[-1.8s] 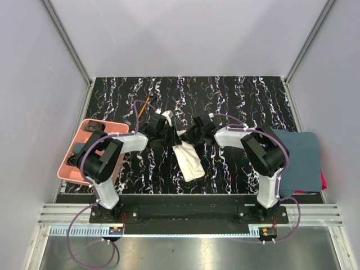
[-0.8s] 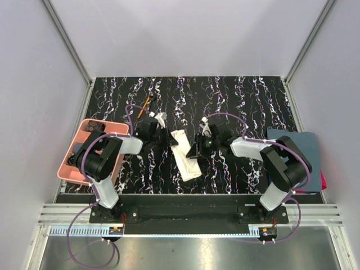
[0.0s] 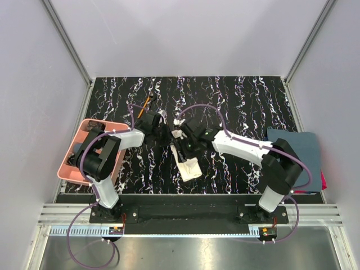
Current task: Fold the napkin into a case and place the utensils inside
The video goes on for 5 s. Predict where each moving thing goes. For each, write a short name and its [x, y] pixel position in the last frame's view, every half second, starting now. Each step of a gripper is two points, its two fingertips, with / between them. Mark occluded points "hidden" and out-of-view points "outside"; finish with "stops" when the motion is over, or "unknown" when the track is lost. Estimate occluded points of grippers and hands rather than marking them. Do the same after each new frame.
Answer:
robot's left gripper: [177, 143]/[177, 143] [177, 144]/[177, 144] [177, 144]/[177, 144] [163, 143]/[166, 141] [168, 152]/[168, 152] [178, 160]/[178, 160] [181, 161]/[181, 161] [172, 163]/[172, 163] [179, 165]/[179, 165] [169, 161]/[169, 161] [168, 156]/[168, 155]
robot's right gripper: [179, 161]/[188, 157] [184, 170]/[192, 164] [186, 170]/[192, 165] [183, 166]/[183, 166] [185, 165]/[185, 165] [184, 167]/[184, 167] [181, 171]/[181, 171] [179, 170]/[179, 170] [179, 170]/[179, 170] [174, 173]/[177, 172] [169, 164]/[177, 164]

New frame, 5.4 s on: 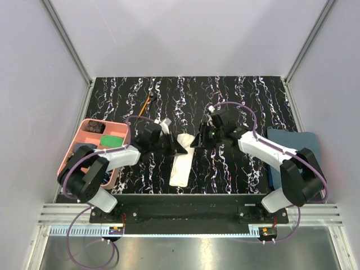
robot's left gripper: [187, 152]/[187, 152] [185, 159]/[185, 159] [179, 162]/[179, 162] [173, 164]/[181, 163] [172, 172]/[175, 171] [175, 177]/[176, 177] [169, 153]/[172, 152] [171, 153]/[172, 153] [172, 152]/[172, 152] [169, 152]/[171, 151] [173, 154]/[174, 154]
robot's right gripper: [191, 146]/[195, 147] [196, 151]/[197, 151] [185, 134]/[186, 134] [187, 133]/[189, 134] [189, 146]/[191, 146] [182, 141]/[184, 141] [181, 140]/[187, 142] [177, 138]/[184, 139] [176, 140]/[182, 140] [180, 141]/[180, 141] [181, 139]/[181, 139]

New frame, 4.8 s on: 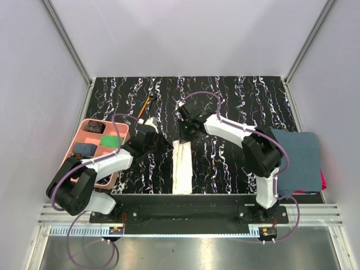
white folded napkin: [182, 167] [181, 167] [182, 169] [182, 169] [182, 170] [182, 170] [182, 170] [183, 172] stops
robot's left gripper: [172, 148]/[173, 147] [178, 160]/[178, 160] [174, 142]/[178, 141] [173, 151]/[178, 151] [173, 150]/[177, 151] [171, 151]/[178, 152] [173, 152]/[176, 152] [176, 148]/[176, 148] stops
robot's right gripper: [181, 142]/[181, 142] [182, 139]/[182, 139] [181, 142]/[181, 142] [181, 144]/[181, 144] [180, 144]/[180, 144] [181, 145]/[181, 145] [180, 145]/[180, 145] [181, 151]/[181, 151] [180, 153]/[180, 153] [178, 155]/[178, 155] [173, 153]/[173, 154]

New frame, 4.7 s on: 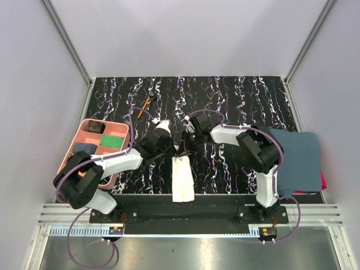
robot's left gripper: [176, 151]/[176, 151] [173, 150]/[173, 150] [173, 150]/[173, 150] [174, 151]/[174, 151] [171, 152]/[171, 152] [168, 152]/[168, 152] [169, 153]/[169, 153] [169, 153]/[169, 153] [167, 153]/[167, 153] [157, 150]/[159, 149] [157, 154]/[157, 154]
robot's right gripper: [177, 156]/[177, 156] [172, 153]/[174, 155] [177, 157]/[180, 157] [175, 159]/[175, 159] [169, 155]/[169, 155] [171, 153]/[175, 155] [173, 154]/[173, 154] [171, 155]/[171, 155] [166, 157]/[166, 157] stops

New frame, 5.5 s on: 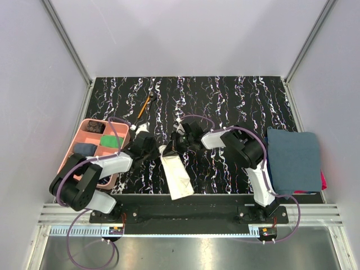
white folded napkin: [176, 173] [177, 173] [177, 173] [179, 172] [180, 172] [179, 172] [180, 171] [182, 167] [183, 164] stops
robot's left gripper: [160, 152]/[160, 152] [160, 149]/[161, 149] [164, 150]/[164, 150] [169, 149]/[169, 149] [164, 152]/[166, 151] [165, 173]/[168, 173] [167, 177]/[170, 176] [174, 165]/[177, 164] [176, 171]/[177, 171] [179, 177]/[179, 177] [184, 176]/[184, 176]
robot's right gripper: [162, 156]/[162, 156] [168, 154]/[168, 154] [169, 154]/[169, 154] [171, 153]/[171, 153] [178, 160]/[185, 160] [179, 182]/[189, 176] [184, 185]/[192, 180] [185, 175]/[189, 173] [185, 176]/[188, 174] [186, 175]/[186, 175] [179, 172]/[179, 172]

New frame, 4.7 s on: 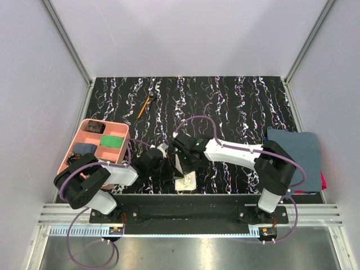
robot's left gripper: [183, 176]/[183, 176] [183, 176]/[183, 176] [179, 180]/[179, 180] [180, 180]/[181, 180] [170, 171]/[171, 171] [178, 158]/[178, 158] [176, 157]/[176, 157] [177, 152]/[177, 152] [179, 151]/[179, 151] [178, 148]/[178, 148] [177, 148]/[177, 148]
robot's right gripper: [185, 173]/[185, 173] [181, 173]/[181, 173] [180, 171]/[180, 171] [179, 173]/[179, 173] [176, 174]/[176, 174] [175, 174]/[177, 174] [182, 167]/[184, 167] [180, 174]/[180, 174] [180, 174]/[181, 174] [186, 168]/[187, 168] [182, 176]/[182, 176]

